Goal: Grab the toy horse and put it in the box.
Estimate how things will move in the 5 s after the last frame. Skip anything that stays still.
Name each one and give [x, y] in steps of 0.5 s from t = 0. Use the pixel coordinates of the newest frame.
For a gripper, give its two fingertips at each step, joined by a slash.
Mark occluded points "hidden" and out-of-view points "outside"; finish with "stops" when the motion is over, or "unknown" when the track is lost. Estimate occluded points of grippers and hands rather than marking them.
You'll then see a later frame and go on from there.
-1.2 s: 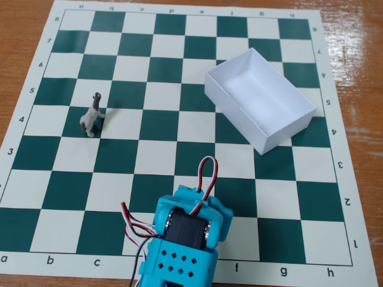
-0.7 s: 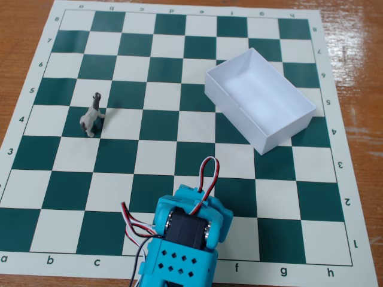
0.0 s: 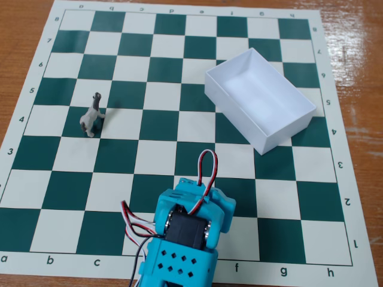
gripper: outside outside [165, 251]/[165, 249] [125, 173]/[123, 166] [123, 177]/[112, 137] [114, 159]/[101, 113] [107, 161]/[92, 112] [121, 183]/[114, 136] [126, 181]/[125, 137] [122, 170]/[121, 128] [122, 172]/[122, 160]

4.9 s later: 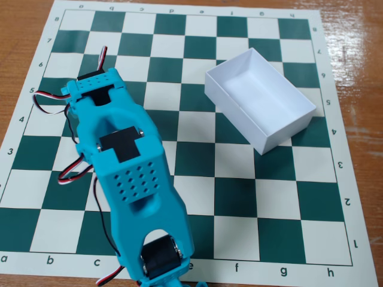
gray and white toy horse: hidden hidden hidden [92, 116] [92, 116] hidden hidden hidden hidden [279, 77] hidden
gripper: [122, 173]/[122, 148] [119, 164]/[119, 164] [124, 170]/[123, 158] [126, 172]/[126, 163] [124, 170]/[123, 145] [118, 168]/[118, 166] [123, 148]/[122, 146] [187, 136]/[188, 133] [248, 129]/[249, 127] [255, 115]/[258, 109] [244, 97]/[257, 68]

